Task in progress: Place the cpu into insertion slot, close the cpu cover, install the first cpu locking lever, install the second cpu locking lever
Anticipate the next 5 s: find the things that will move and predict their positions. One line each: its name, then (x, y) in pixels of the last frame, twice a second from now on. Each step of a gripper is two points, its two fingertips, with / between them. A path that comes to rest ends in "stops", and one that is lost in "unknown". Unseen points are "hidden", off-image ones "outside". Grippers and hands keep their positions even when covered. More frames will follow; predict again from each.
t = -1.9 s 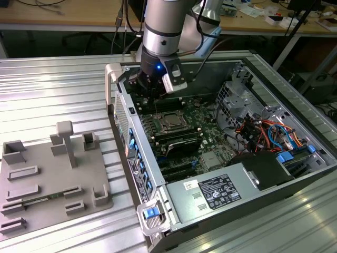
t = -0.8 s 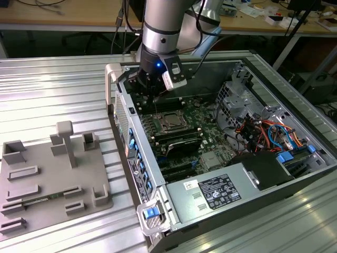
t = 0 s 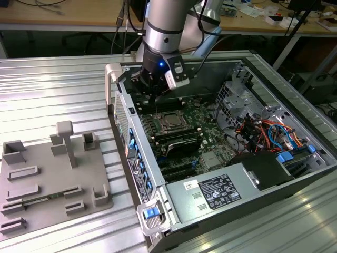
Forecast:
metal cpu locking lever: (156, 106) (158, 106) (160, 106) (165, 107) stops
gripper: (154, 102)/(153, 102) (156, 102)/(156, 102) (160, 101)/(159, 101) (162, 101)/(162, 101) (164, 101)/(164, 101) stops

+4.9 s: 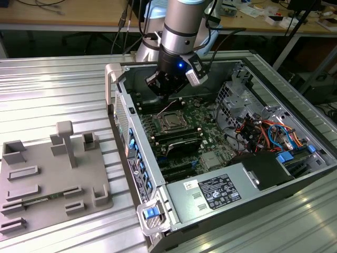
gripper: (165, 101)/(165, 101) (167, 101)/(166, 101) (169, 101)/(169, 101) (170, 101)/(170, 101) (170, 101)/(170, 101) (170, 101)/(170, 101) (170, 101)/(170, 101) (170, 101)/(170, 101) (171, 101)/(171, 101) stops

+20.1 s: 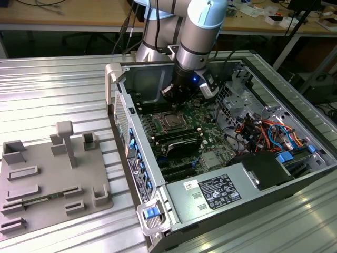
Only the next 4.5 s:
gripper: (177, 108)/(177, 109) (177, 109)/(177, 110) (178, 110)/(177, 110) (178, 110)/(178, 110) (178, 108)/(178, 108) (178, 108)/(178, 108) (179, 110)/(179, 110) (180, 112)/(180, 112) (182, 114)/(181, 114) (183, 116)/(183, 116)

